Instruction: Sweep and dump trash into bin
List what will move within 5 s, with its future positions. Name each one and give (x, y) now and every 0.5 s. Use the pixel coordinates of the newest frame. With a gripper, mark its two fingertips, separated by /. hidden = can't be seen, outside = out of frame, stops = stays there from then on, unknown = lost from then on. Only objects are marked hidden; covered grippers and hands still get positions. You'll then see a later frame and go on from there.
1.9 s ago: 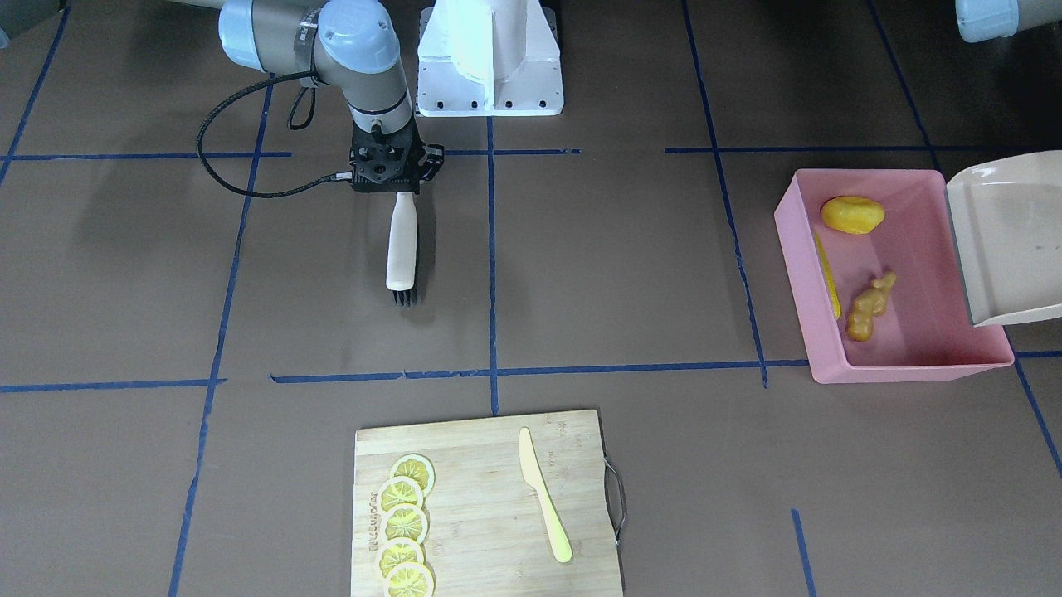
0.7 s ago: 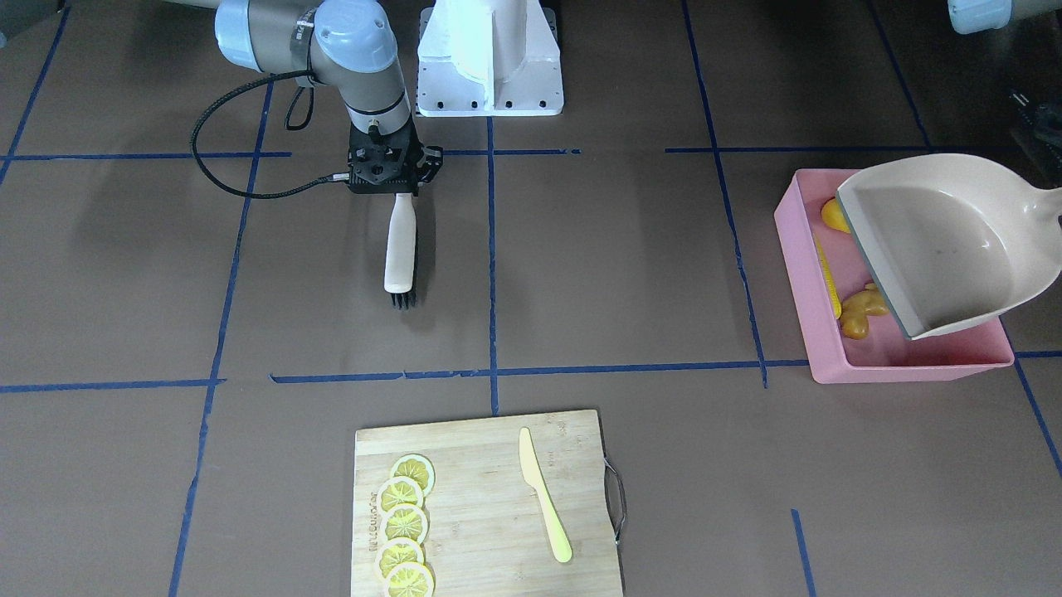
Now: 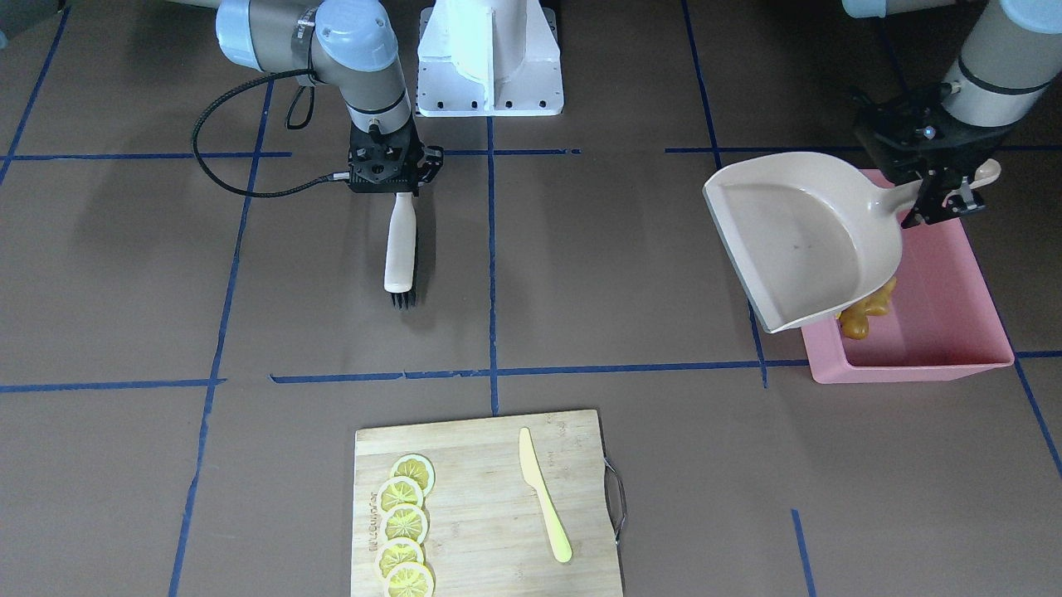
white dustpan: (820, 231) (750, 222) (681, 214) (612, 206) (592, 214) (576, 224) (568, 229) stops
robot's left gripper: (911, 225)/(900, 208) (793, 213)/(785, 196) (726, 200)/(721, 184) (680, 212)/(676, 196) (650, 229)/(646, 214) (632, 234)/(629, 219) (633, 242)/(629, 223) (633, 244)/(625, 202) (636, 228)/(626, 183) (686, 239)/(662, 195) (845, 271)/(790, 230)

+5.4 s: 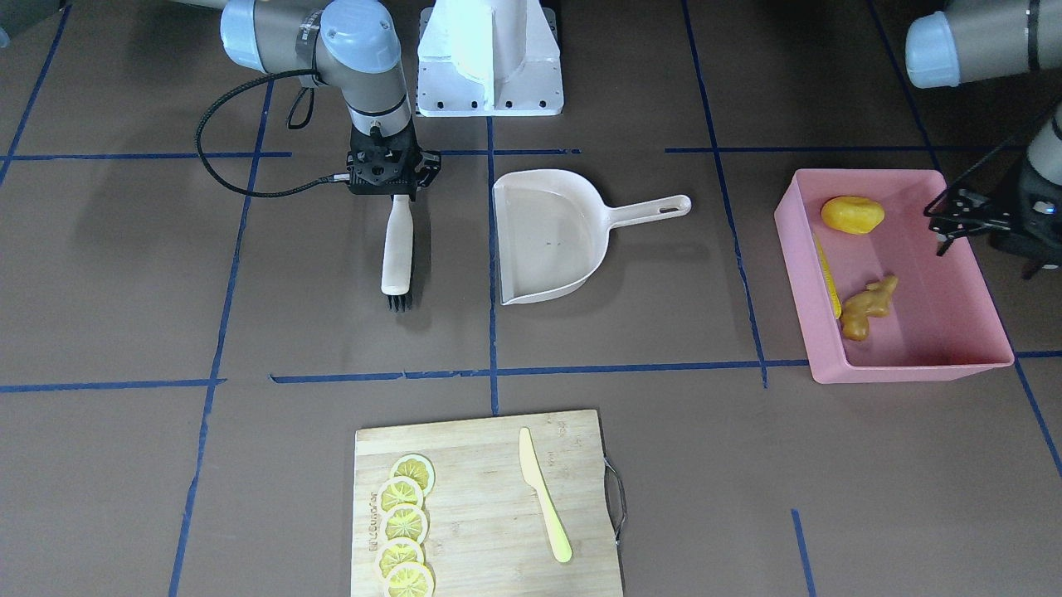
white hand brush with black bristles: (398, 240) (398, 240) (397, 242) (383, 244) (319, 247) (248, 249) (160, 250) (72, 250) (50, 249) stops
robot's left gripper: (1022, 273)/(943, 252) outside/(1048, 227) outside outside stops
robot's right gripper: (412, 201)/(396, 201) (412, 201)/(397, 201) (411, 202)/(396, 202) (409, 206)/(393, 206) (367, 215)/(351, 215) (262, 204)/(245, 205) (147, 199)/(130, 201) (87, 210)/(71, 211) (68, 206)/(53, 207) (70, 205)/(42, 206) (55, 206)/outside

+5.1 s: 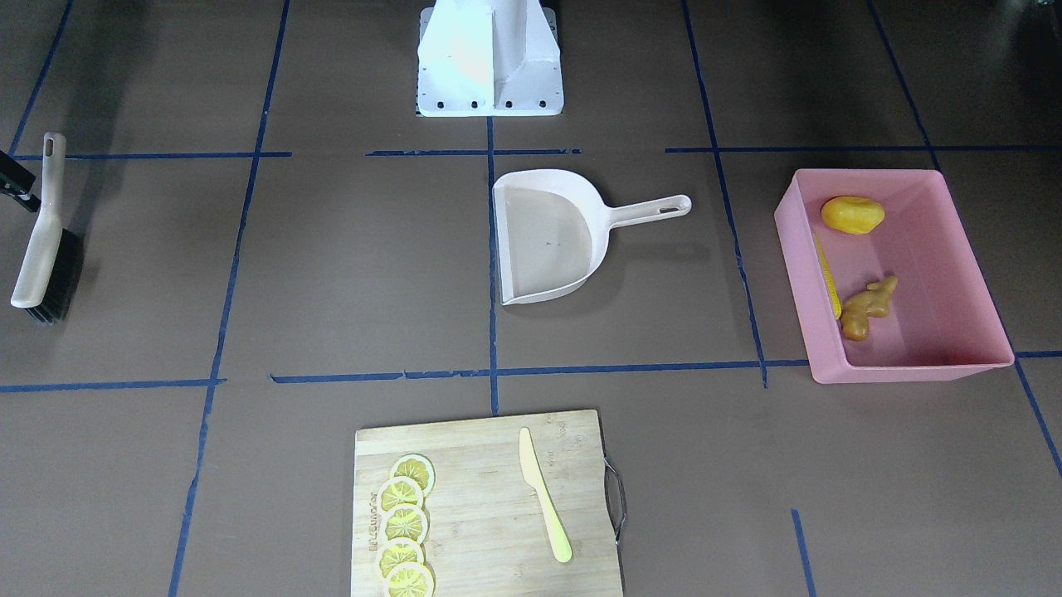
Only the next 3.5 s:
robot's right gripper: (33, 209)/outside outside outside stops

